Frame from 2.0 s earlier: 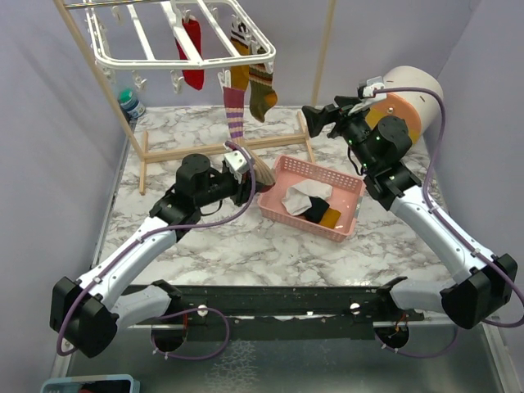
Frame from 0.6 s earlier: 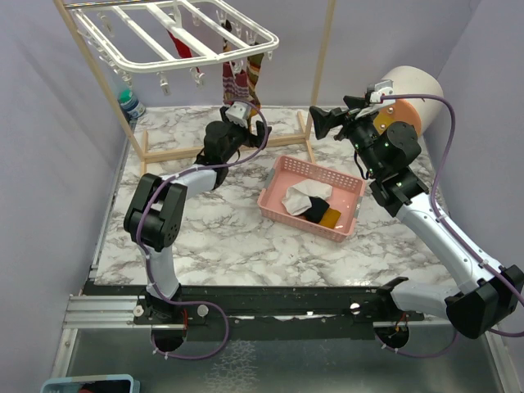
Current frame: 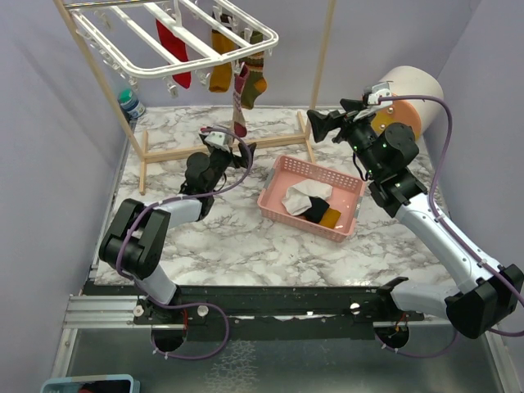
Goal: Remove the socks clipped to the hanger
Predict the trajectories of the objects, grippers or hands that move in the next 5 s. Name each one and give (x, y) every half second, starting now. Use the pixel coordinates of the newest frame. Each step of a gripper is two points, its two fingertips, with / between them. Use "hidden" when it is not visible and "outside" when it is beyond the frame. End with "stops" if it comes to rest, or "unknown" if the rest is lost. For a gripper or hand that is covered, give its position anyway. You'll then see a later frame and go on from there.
beige sock with purple stripes: (239, 102) (243, 97) (244, 117) (239, 127) (239, 135) (238, 140) stops
olive green striped sock: (254, 71) (254, 78) (253, 70) (257, 91) (258, 102) (258, 107) (257, 101) (259, 97) (258, 95) (258, 92) (257, 90)
mustard sock with striped cuff: (221, 55) (223, 62) (222, 56) (228, 64) (240, 68) (246, 69) (243, 66) (240, 62) (247, 58) (242, 57) (240, 61)
red sock: (174, 52) (178, 52) (178, 52) (178, 58) (189, 52) (195, 48) (194, 44) (193, 43) (199, 47) stops
robot's left gripper: (230, 133)/(255, 142) (248, 108)/(248, 108) (253, 133)/(253, 133) (251, 149)/(251, 149) (253, 161)/(253, 161) (253, 163)/(253, 163) (254, 165)/(254, 165) stops
robot's right gripper: (309, 110)/(340, 99) (308, 112)/(339, 100) (294, 116)/(321, 99) (250, 113)/(264, 88) (237, 101)/(246, 75) (218, 110)/(223, 83) (213, 111)/(221, 87) (210, 111)/(219, 90) (210, 102)/(217, 82) (214, 101)/(222, 84) (217, 92)/(223, 74)

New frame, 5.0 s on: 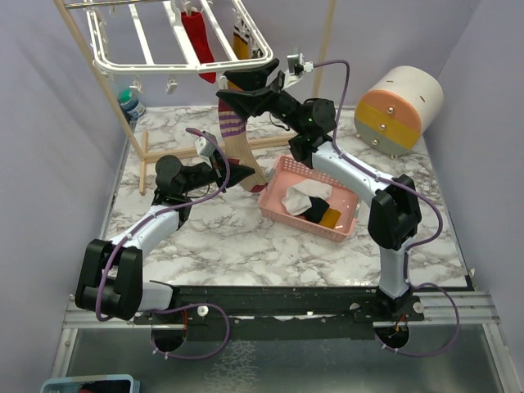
beige sock with purple stripes: (238, 141) (237, 142) (239, 142) (239, 143) (238, 143) (238, 143) (238, 146) (235, 151) (228, 149) (230, 148) (235, 147)
red sock: (198, 45) (192, 41) (201, 41) (199, 42) (198, 43) (201, 42) (189, 37) (200, 36) (194, 38) (195, 43) (201, 57)
robot's left gripper: (255, 168)/(255, 168) (255, 169)/(255, 169) (255, 169)/(255, 169) (255, 170)/(255, 170) (255, 171)/(255, 171) (255, 172)/(255, 172) (256, 176)/(256, 176) (248, 187)/(248, 187) (239, 175)/(239, 175) (240, 138)/(240, 138) (243, 139)/(243, 139)
robot's right gripper: (217, 92)/(223, 74) (210, 95)/(217, 77) (211, 101)/(225, 88) (209, 89)/(218, 76) (209, 89)/(214, 81) (211, 85)/(212, 82) (210, 87)/(212, 84) (210, 87)/(212, 84) (210, 89)/(212, 86) (209, 90)/(213, 84) (206, 92)/(214, 80)

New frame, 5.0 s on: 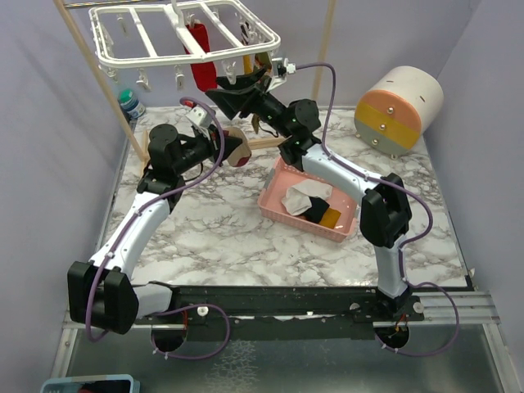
beige sock with purple stripes: (235, 147) (272, 172) (305, 181) (316, 190) stops
olive green striped sock: (260, 90) (253, 82) (260, 80) (248, 75) (255, 78) (251, 74) (255, 72) (253, 78) (260, 94) (272, 117) (268, 130)
mustard sock with striped cuff: (247, 61) (222, 62) (231, 66) (213, 58) (225, 64) (210, 62) (228, 62) (222, 58) (220, 63) (224, 73) (238, 76)
white clip hanger: (183, 33) (172, 31) (177, 33) (178, 36) (178, 34) (178, 34) (178, 34) (179, 34) (179, 34) (177, 36) (174, 38)
red sock: (201, 57) (175, 48) (185, 62) (175, 59) (171, 62) (175, 57) (170, 59) (175, 58) (177, 61) (186, 64) (199, 64)
robot's left gripper: (242, 139)/(242, 139) (282, 166)/(282, 166) (320, 172)/(320, 173) (295, 177)/(312, 191) (250, 146)/(273, 163) (234, 129)/(258, 135) (234, 103)/(259, 106) (255, 109)/(255, 109) (264, 124)/(264, 124) (304, 184)/(304, 184) (285, 199)/(285, 199)
robot's right gripper: (206, 92)/(214, 80) (278, 102)/(296, 99) (359, 106)/(386, 111) (356, 116)/(387, 121) (352, 118)/(384, 122) (350, 120)/(382, 124) (344, 123)/(375, 125) (338, 124)/(368, 125) (326, 128)/(355, 127) (328, 126)/(358, 124) (314, 119)/(343, 112)

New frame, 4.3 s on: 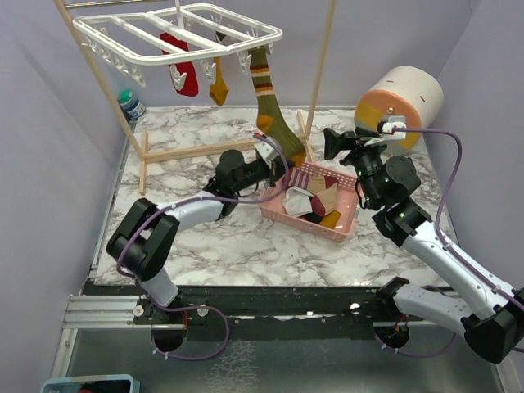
olive green striped sock: (273, 112) (269, 125) (265, 138) (262, 149) (260, 151) (258, 154) (257, 155) (257, 155) (257, 166) (265, 200) (278, 207)
mustard sock with striped cuff: (219, 71) (233, 75) (247, 79) (259, 82) (266, 87) (273, 91) (272, 92) (266, 92) (269, 94) (265, 93) (267, 90)
red sock: (180, 65) (194, 64) (208, 64) (222, 61) (228, 55) (234, 50) (235, 47) (235, 47) (235, 47) (235, 46) (233, 50)
robot's left gripper: (294, 162)/(294, 162) (292, 196)/(292, 196) (282, 203)/(282, 203) (282, 204)/(282, 204) (278, 208)/(278, 208) (280, 211)/(280, 211) (281, 213)/(281, 213) (281, 213)/(281, 213) (281, 214)/(281, 214) (282, 214)/(282, 214) (286, 205)/(286, 205)
robot's right gripper: (326, 128)/(355, 126) (330, 122)/(360, 120) (284, 109)/(310, 98) (251, 114)/(264, 94) (257, 97)/(256, 81) (251, 98)/(245, 85) (240, 98)/(235, 84) (234, 90)/(229, 76) (230, 83)/(228, 76) (228, 80)/(227, 77) (235, 108)/(233, 100)

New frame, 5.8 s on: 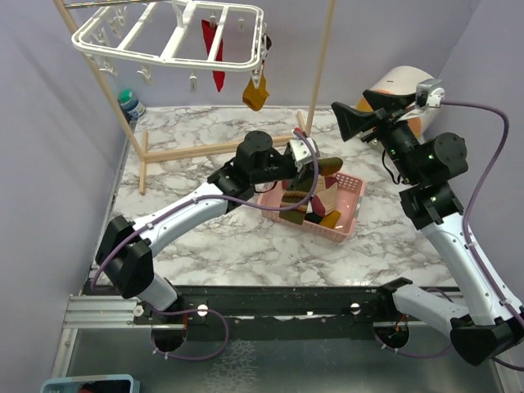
olive green striped sock: (305, 187) (305, 210) (305, 212) (305, 213) (307, 212) (309, 212) (313, 209) (313, 201) (309, 195) stops
mustard sock with striped cuff: (257, 78) (257, 75) (240, 62) (239, 58) (229, 56) (236, 59) (237, 59) (241, 61) (239, 59) (242, 61) (244, 63)
white clip hanger: (172, 36) (180, 32) (183, 34) stops
red sock: (214, 53) (210, 52) (194, 51) (192, 54) (184, 54) (190, 52) (191, 52) (195, 53) (200, 54) (198, 53) (195, 53)
robot's left gripper: (323, 170)/(323, 170) (318, 197)/(320, 200) (296, 192)/(309, 211) (281, 210)/(290, 225) (284, 220)/(289, 230) (293, 216)/(295, 221) (300, 215)/(300, 215) (317, 190)/(317, 190) (273, 152)/(290, 169) (236, 104)/(260, 115) (231, 92)/(255, 97)
robot's right gripper: (335, 102)/(365, 90) (332, 116)/(362, 106) (329, 116)/(359, 106) (328, 118)/(358, 108) (328, 118)/(358, 108) (328, 118)/(358, 108) (328, 119)/(357, 109) (327, 120)/(356, 111) (341, 118)/(372, 116) (342, 114)/(373, 114) (338, 116)/(368, 115)

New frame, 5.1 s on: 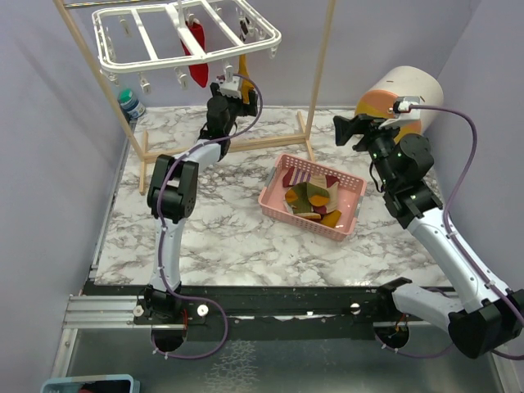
mustard sock with striped cuff: (245, 63) (243, 66) (240, 69) (243, 77) (266, 90) (283, 131) (267, 150) (263, 153) stops
red sock: (195, 52) (197, 54) (200, 55) (197, 58) (203, 61) (237, 78) (243, 92) (240, 95) (249, 85) (252, 87) (248, 88)
robot's left gripper: (231, 89)/(255, 94) (240, 92)/(262, 95) (243, 76)/(243, 76) (248, 102)/(248, 102) (283, 118)/(283, 118) (305, 166)/(305, 166) (293, 180)/(293, 180) (291, 187)/(291, 187) (289, 190)/(289, 190) stops
robot's right gripper: (337, 116)/(367, 116) (333, 117)/(363, 116) (329, 118)/(358, 116) (324, 120)/(352, 117) (332, 119)/(361, 114) (344, 121)/(375, 116) (305, 131)/(325, 116) (270, 125)/(279, 105) (252, 115)/(262, 95) (244, 104)/(252, 87) (237, 106)/(243, 91)

